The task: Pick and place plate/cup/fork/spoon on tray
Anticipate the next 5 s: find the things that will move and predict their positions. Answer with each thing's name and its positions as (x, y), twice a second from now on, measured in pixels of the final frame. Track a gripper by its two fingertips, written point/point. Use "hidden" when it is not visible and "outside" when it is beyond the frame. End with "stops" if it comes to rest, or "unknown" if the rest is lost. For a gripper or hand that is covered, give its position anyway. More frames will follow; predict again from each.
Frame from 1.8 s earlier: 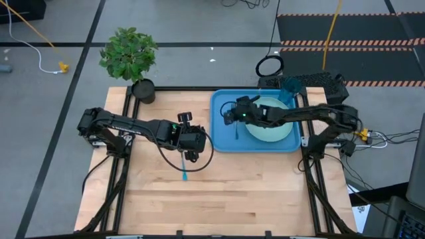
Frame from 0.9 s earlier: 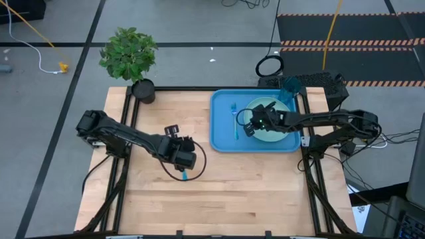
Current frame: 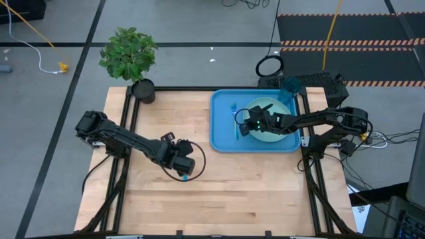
spoon with blue handle: (183, 160) (183, 160) (183, 160) (183, 160) (183, 160) (179, 160) (197, 143) (221, 122) (227, 116) (224, 117) (223, 120)
robot's left gripper: (183, 151)/(183, 152) (183, 151)/(183, 152) (182, 154)/(183, 155) (182, 156)/(185, 158) (181, 157)/(186, 158) (182, 157)/(184, 158) (194, 144)/(194, 144) (220, 117)/(220, 117) (232, 111)/(232, 111) (224, 117)/(224, 117) (223, 121)/(224, 121)
robot's right gripper: (243, 120)/(243, 120) (243, 119)/(243, 119) (243, 119)/(243, 119) (241, 115)/(241, 115) (251, 115)/(251, 115) (259, 117)/(259, 117) (257, 118)/(257, 118) (260, 124)/(260, 124) (265, 117)/(265, 117) stops

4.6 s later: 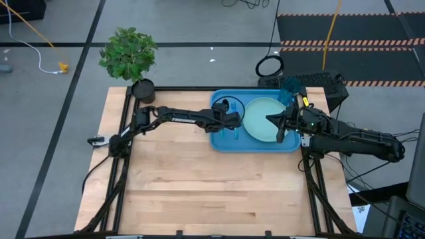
robot's left gripper: (224, 117)/(224, 117) (223, 120)/(223, 120) (222, 119)/(225, 120) (229, 113)/(231, 115) (231, 142)/(231, 143) (226, 136)/(226, 136) (209, 138)/(209, 138) (208, 137)/(208, 138) (208, 147)/(208, 149) stops
robot's right gripper: (266, 116)/(266, 116) (267, 116)/(267, 116) (267, 115)/(267, 115) (265, 125)/(265, 125) (260, 133)/(260, 133) (260, 142)/(260, 142) (262, 146)/(262, 146) (264, 149)/(264, 149) (269, 143)/(269, 143) (268, 142)/(268, 142) (266, 141)/(266, 141)

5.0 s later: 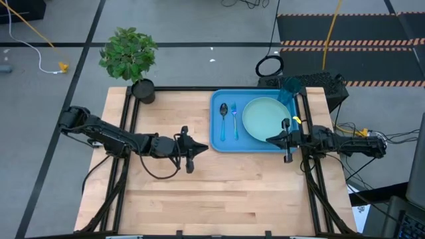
robot's left gripper: (208, 147)/(209, 148) (200, 155)/(200, 156) (186, 153)/(186, 155) (176, 149)/(176, 150) (173, 146)/(173, 147) (168, 144)/(168, 145) (164, 142)/(164, 143) (166, 138)/(166, 139) stops

